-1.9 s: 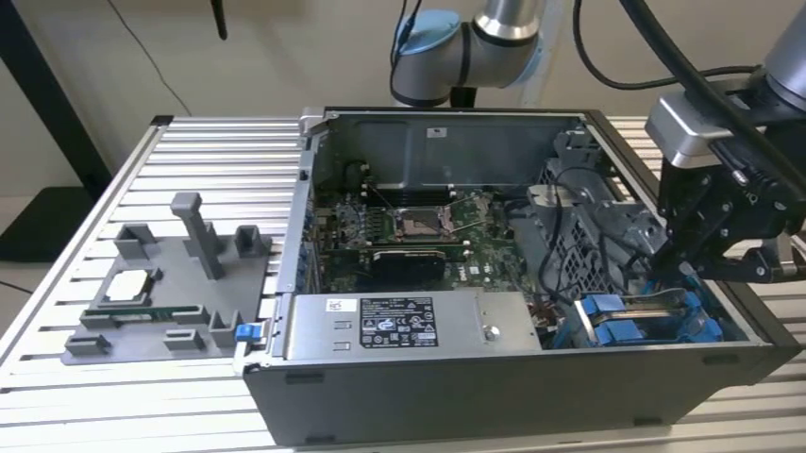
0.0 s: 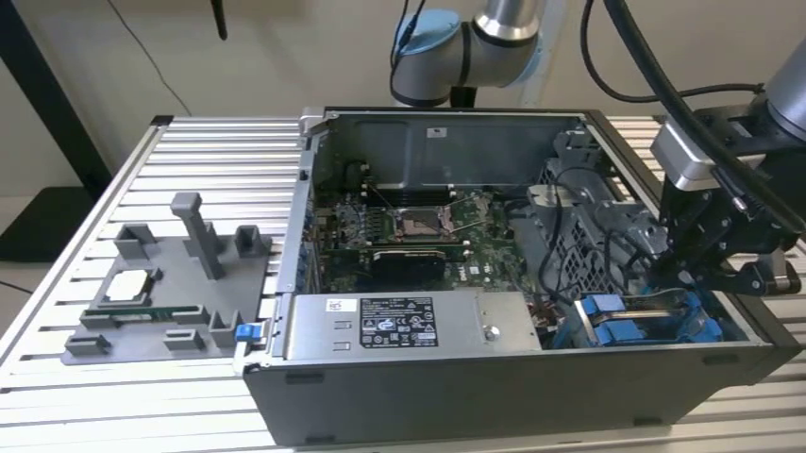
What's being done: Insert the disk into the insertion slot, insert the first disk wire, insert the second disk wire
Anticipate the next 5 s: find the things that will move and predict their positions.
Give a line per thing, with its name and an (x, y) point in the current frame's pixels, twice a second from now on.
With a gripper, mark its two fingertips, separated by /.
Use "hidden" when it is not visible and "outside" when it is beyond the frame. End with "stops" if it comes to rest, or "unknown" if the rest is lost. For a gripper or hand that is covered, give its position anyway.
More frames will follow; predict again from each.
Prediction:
gripper: (666, 277)/(666, 277) (664, 282)/(664, 282) (666, 284)/(666, 284) (668, 286)/(668, 286) (668, 288)/(668, 288) (667, 290)/(667, 290) (666, 291)/(666, 291) (665, 293)/(665, 293) (651, 251)/(695, 331) (656, 243)/(701, 325) (665, 229)/(713, 312)

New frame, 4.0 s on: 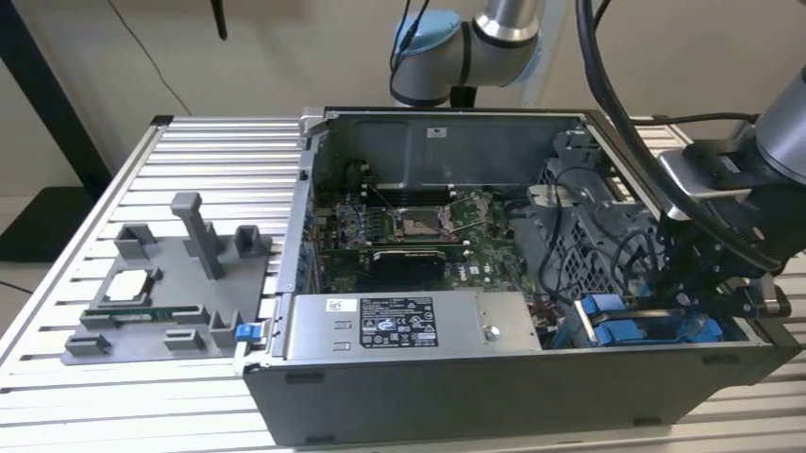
black disk cable: (635, 272) (636, 270) (641, 264) (649, 255) (651, 254) stops
gripper: (651, 251)/(695, 331) (656, 243)/(701, 325) (665, 229)/(713, 312) (670, 221)/(721, 304) (674, 215)/(725, 299) (674, 215)/(726, 299) (677, 215)/(728, 298) (682, 215)/(735, 298) (686, 214)/(739, 297) stops

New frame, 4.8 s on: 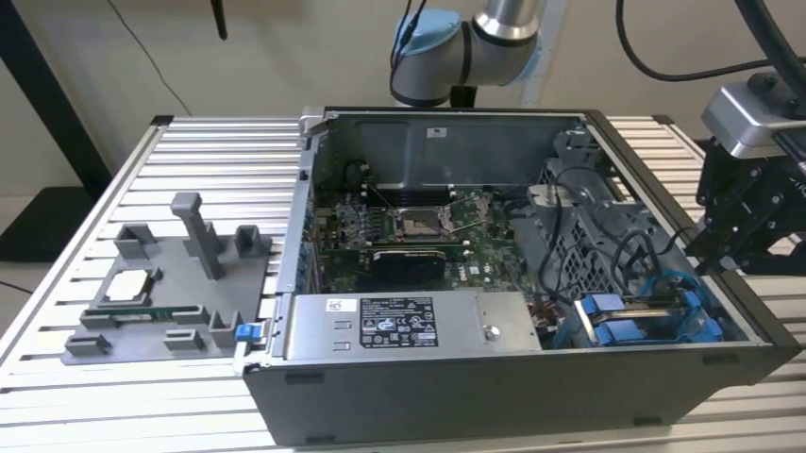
gripper: (688, 214)/(741, 297) (688, 214)/(742, 297) (688, 213)/(741, 296) (688, 210)/(741, 293) (689, 209)/(742, 292) (691, 208)/(743, 291) (694, 207)/(747, 289) (693, 205)/(746, 286) stops

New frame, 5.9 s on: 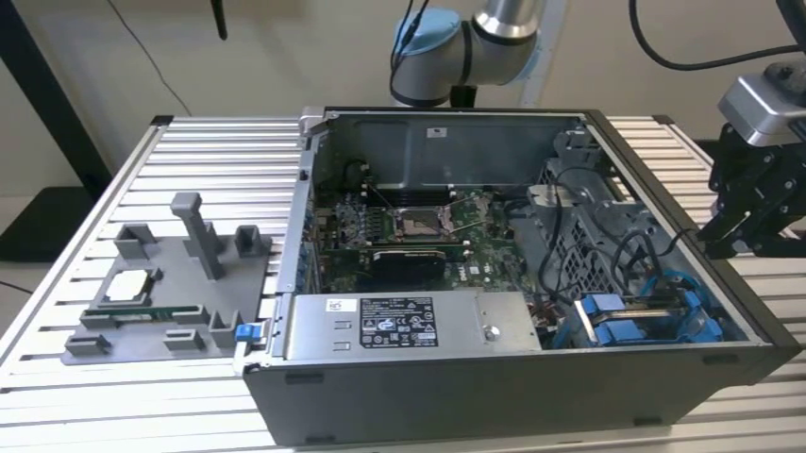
black disk cable: (662, 249) (664, 248) (665, 248) (665, 248) (663, 247) (661, 245) (660, 243) (659, 241) (658, 239) stops
gripper: (700, 200)/(753, 279) (698, 196)/(749, 276) (706, 193)/(757, 273) (706, 196)/(756, 276) (702, 188)/(746, 269) (709, 226)/(717, 240) (710, 238)/(710, 238) (712, 238)/(712, 238) (712, 232)/(712, 232) (708, 228)/(708, 228) (703, 224)/(703, 224)

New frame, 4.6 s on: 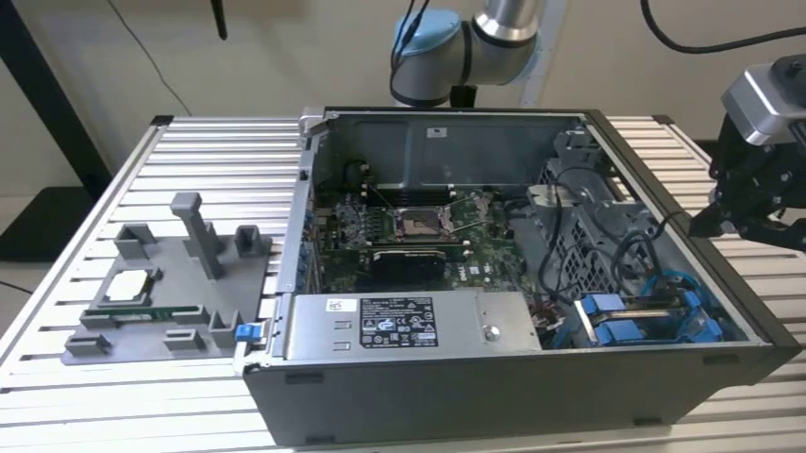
black disk cable: (656, 237) (654, 234) (653, 233) (652, 232) (652, 232) (647, 233) (637, 234) (628, 240) (623, 245) stops
gripper: (707, 227)/(707, 227) (702, 224)/(702, 224) (701, 219)/(701, 219) (699, 219)/(699, 219) (699, 220)/(699, 220) (694, 226)/(694, 226) (676, 229)/(676, 229) (659, 234)/(659, 234) (648, 242)/(648, 242) (648, 249)/(648, 249) (648, 249)/(648, 249)

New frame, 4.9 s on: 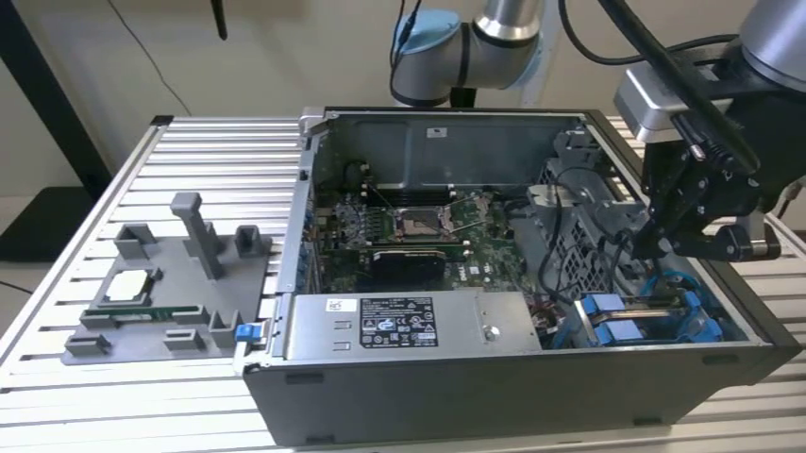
black disk cable: (621, 248) (620, 250) (619, 253) (619, 255) (618, 257) (617, 260) (616, 262) (616, 264) (618, 266) stops
gripper: (648, 249)/(648, 249) (647, 250)/(647, 250) (646, 255)/(646, 255) (645, 261)/(645, 261) (644, 266)/(644, 266) (642, 271)/(642, 271) (638, 277)/(638, 277) (638, 279)/(638, 279) (644, 280)/(644, 280) (651, 282)/(651, 282) (650, 285)/(650, 285)

